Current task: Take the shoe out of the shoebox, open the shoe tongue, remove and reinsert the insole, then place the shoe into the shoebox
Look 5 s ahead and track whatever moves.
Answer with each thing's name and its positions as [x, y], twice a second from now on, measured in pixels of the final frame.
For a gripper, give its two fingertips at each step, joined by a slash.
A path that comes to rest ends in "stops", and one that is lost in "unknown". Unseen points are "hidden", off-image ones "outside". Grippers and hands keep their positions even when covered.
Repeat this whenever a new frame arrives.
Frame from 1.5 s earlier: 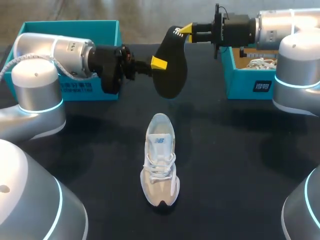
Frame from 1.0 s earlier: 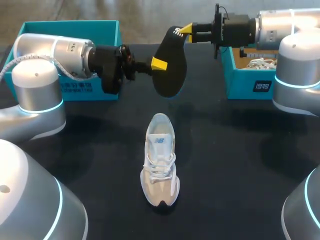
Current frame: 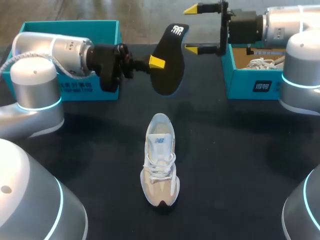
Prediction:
black and blue insole: [169, 60] [157, 64] [146, 68] [140, 73] [134, 79] [126, 81] [125, 85] [122, 76] [118, 67] [115, 68] [116, 71]
robot's left gripper: [164, 65]/[164, 66] [157, 62]/[157, 63] [141, 71]/[142, 72] [132, 74]/[132, 76] [131, 75]/[131, 76] [119, 79]/[120, 81] [115, 78]/[115, 80] [116, 69]/[116, 72] [110, 59]/[110, 61] [108, 57]/[108, 59] [103, 62]/[103, 63]
robot's right gripper: [183, 14]/[185, 44] [192, 14]/[193, 45] [200, 21]/[202, 51] [203, 23]/[205, 52] stops

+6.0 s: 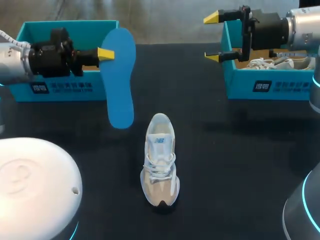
black and blue insole: [118, 76] [127, 72] [132, 71] stops
robot's left gripper: [114, 56]/[113, 55] [122, 51]/[122, 49] [128, 51]/[128, 49] stops
robot's right gripper: [203, 23]/[205, 52] [203, 23]/[205, 52] [203, 23]/[205, 52] [200, 19]/[203, 47] outside/[203, 23] outside outside outside outside [96, 5]/outside outside

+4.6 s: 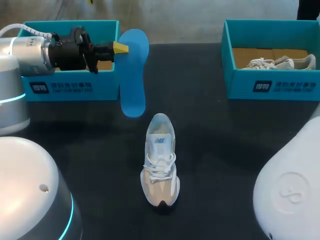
black and blue insole: [132, 71] [132, 71] [132, 72] [132, 72] [132, 72] [132, 72] [132, 72] [132, 72] [132, 72] [132, 68] [131, 57]
robot's left gripper: [128, 50]/[128, 49] [128, 50]/[128, 49] [128, 50]/[128, 49] [128, 50]/[128, 49] [128, 50]/[128, 49] [128, 51]/[128, 49] [128, 50]/[128, 49] [128, 50]/[128, 49] [128, 50]/[128, 49] [128, 48]/[128, 46] [126, 40]/[125, 39]
robot's right gripper: [95, 4]/outside outside [134, 3]/[172, 9] [149, 13]/[184, 23] [166, 20]/[195, 33] [178, 21]/[197, 39] [191, 19]/[195, 40] [196, 23]/[193, 45] stops

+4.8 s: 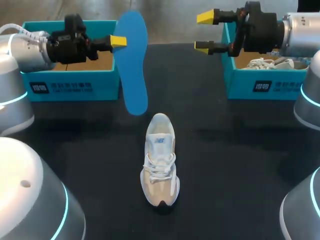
black and blue insole: [131, 61] [131, 51] [136, 43] [138, 42] [141, 43] [144, 40] [147, 37] stops
robot's left gripper: [127, 42]/[126, 41] [125, 37]/[125, 37] [128, 30]/[128, 31] [129, 37]/[129, 39] [132, 39]/[132, 41] [136, 41]/[136, 43] [139, 40]/[139, 42] [140, 38]/[141, 40] [140, 41]/[140, 42] stops

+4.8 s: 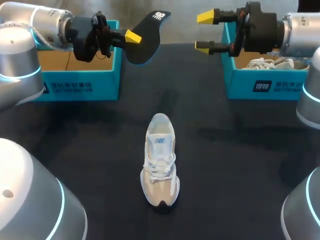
robot's right gripper: [197, 20]/[195, 43] [194, 27]/[194, 50] [180, 28]/[181, 51] [166, 26]/[168, 43] [162, 30]/[164, 40] [157, 28]/[160, 39] [154, 27]/[158, 42] [150, 30]/[153, 41] [148, 35]/[151, 42] [147, 39]/[147, 40] [147, 39]/[147, 40]

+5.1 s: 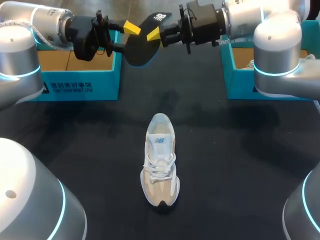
black and blue insole: [146, 40] [147, 41] [149, 51] [150, 60] [151, 68] [153, 71] [163, 74] [163, 73] [161, 74] [161, 74] [156, 74]
robot's left gripper: [139, 33]/[141, 47] [125, 20]/[127, 46] [102, 21]/[100, 49] [83, 38]/[78, 64] [79, 37]/[74, 64] [79, 43]/[72, 67] [69, 59]/[58, 78] [64, 74]/[52, 91] [62, 74]/[49, 91] stops
robot's right gripper: [147, 39]/[148, 40] [149, 42]/[149, 43] [148, 53]/[148, 54] [150, 70]/[151, 71] [152, 70]/[153, 71] [154, 73]/[154, 73] [164, 79]/[164, 80] [165, 80]/[165, 80] [162, 82]/[163, 82] [162, 82]/[163, 82] [160, 83]/[160, 83]

